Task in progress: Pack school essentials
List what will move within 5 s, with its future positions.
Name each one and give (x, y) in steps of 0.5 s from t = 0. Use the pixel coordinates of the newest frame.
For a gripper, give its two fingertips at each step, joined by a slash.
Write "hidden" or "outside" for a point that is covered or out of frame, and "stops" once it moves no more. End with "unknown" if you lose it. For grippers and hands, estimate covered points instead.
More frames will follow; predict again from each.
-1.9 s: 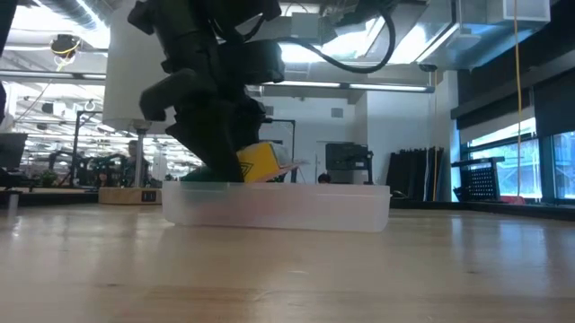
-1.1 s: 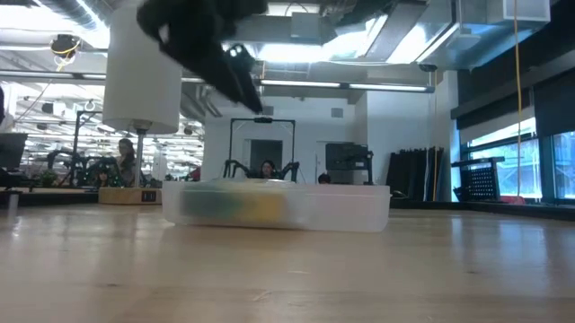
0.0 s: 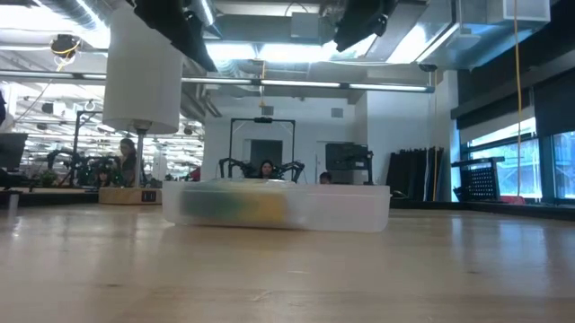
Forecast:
robot's left gripper: (210, 68)/(199, 56) (197, 58)/(181, 40) (194, 54)/(178, 37) (206, 62)/(201, 53) (207, 63)/(211, 63) stops
robot's right gripper: (336, 43)/(338, 49) (329, 67)/(337, 77) (307, 126)/(316, 129) (319, 154)/(322, 151) (319, 154)/(322, 151) (319, 154)/(322, 151) (313, 150)/(314, 150) (311, 153)/(313, 157) (310, 160)/(313, 162) (308, 191)/(309, 190) (309, 201)/(310, 198)

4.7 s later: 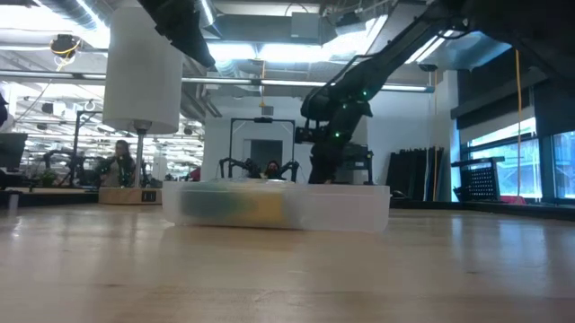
robot's right gripper: (307, 192)/(308, 190) (308, 202)/(309, 199) (306, 208)/(307, 204) (307, 208)/(308, 205) (315, 213)/(321, 212) (318, 211)/(324, 209) (316, 202)/(325, 200) (314, 208)/(323, 206) stops

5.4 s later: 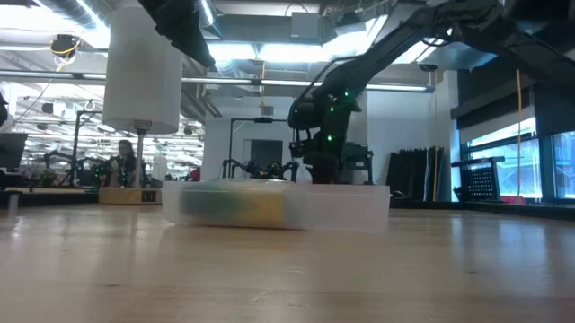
pink sticky note pad: (316, 194) (311, 163) (308, 129) (312, 100) (310, 98) (331, 150) (339, 171) (333, 170) (329, 170) (332, 170) (333, 201)
robot's left gripper: (207, 63)/(211, 63) (207, 63)/(211, 63) (207, 63)/(211, 63) (212, 64)/(204, 51) (205, 50)/(177, 32) (202, 46)/(170, 26) (200, 41)/(160, 17) (199, 39)/(156, 13) (206, 39)/(171, 19) stops
robot's right gripper: (317, 203)/(323, 201) (308, 171)/(314, 173) (307, 138)/(309, 145) (324, 107)/(322, 122) (312, 105)/(320, 117) (347, 170)/(348, 167) (350, 186)/(349, 180) (342, 186)/(343, 181) stops

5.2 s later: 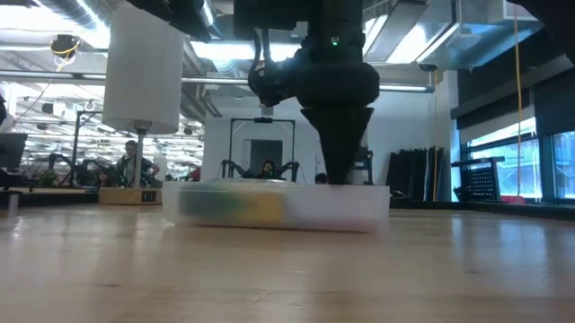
robot's left gripper: (206, 39)/(171, 19) (206, 39)/(171, 19) (206, 39)/(171, 19) (207, 39)/(172, 18) (231, 78)/(189, 50) (219, 160)/(188, 145) (211, 187)/(179, 179) stops
robot's right gripper: (336, 187)/(335, 178) (335, 144)/(333, 135) (330, 99)/(331, 97) (337, 102)/(339, 110) (360, 149)/(362, 144) (370, 153)/(372, 147) (367, 165)/(371, 165) (370, 189)/(382, 187) (360, 199)/(374, 199) (358, 198)/(374, 200) (361, 217)/(377, 216)

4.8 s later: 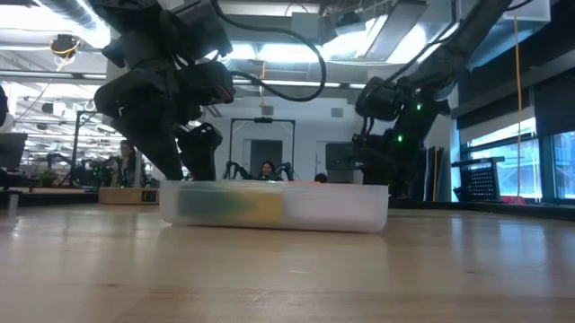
yellow and green crayon box: (231, 204) (228, 204) (223, 204) (222, 205) (220, 205) (219, 205) (215, 205) (212, 205) (176, 205) (160, 205) (157, 205)
pink sticky note pad: (331, 216) (329, 216) (325, 216) (324, 216) (319, 216) (315, 215) (308, 215) (303, 215) (274, 216) (261, 216) (259, 216)
translucent pencil case with orange lid: (274, 205) (271, 205) (263, 205) (261, 205) (254, 203) (247, 202) (238, 192) (233, 178) (216, 169) (204, 170) (202, 170)
robot's left gripper: (210, 188)/(179, 178) (210, 188)/(179, 178) (210, 187)/(180, 178) (210, 187)/(180, 177) (208, 188)/(177, 179) (207, 189)/(174, 181) (207, 189)/(175, 180) (204, 190)/(171, 181) (201, 191)/(168, 178) (197, 191)/(162, 175) (204, 165)/(166, 144)
robot's right gripper: (360, 207)/(377, 208) (352, 213)/(368, 212) (341, 200)/(350, 205) (335, 199)/(345, 202) (322, 210)/(333, 208) (316, 206)/(323, 206) (307, 200)/(312, 199) (301, 192)/(304, 192) (300, 172)/(300, 175) (298, 168)/(297, 171) (297, 166)/(296, 168)

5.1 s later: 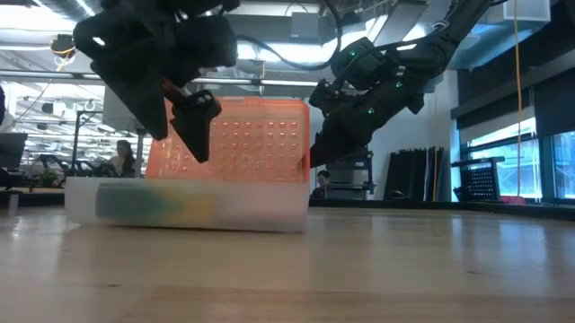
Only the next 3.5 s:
yellow and green crayon box: (157, 205) (128, 205) (124, 205) (124, 205) (121, 205) (117, 205) (118, 205) (123, 205)
pink sticky note pad: (259, 216) (238, 218) stops
translucent pencil case with orange lid: (202, 170) (189, 168) (181, 161) (164, 191) (162, 191) (159, 191) (160, 192) (164, 192)
robot's left gripper: (202, 159)/(165, 138) (192, 112)/(157, 86) (173, 41)/outside (162, 34)/outside (167, 64)/(128, 32) (157, 132)/(118, 124) (145, 161)/(110, 160) (165, 119)/(128, 106)
robot's right gripper: (297, 166)/(296, 168) (290, 158)/(286, 160) (274, 135)/(270, 137) (264, 114)/(258, 119) (260, 96)/(253, 108) (246, 156)/(251, 153) (245, 166)/(253, 162) (258, 118)/(261, 120)

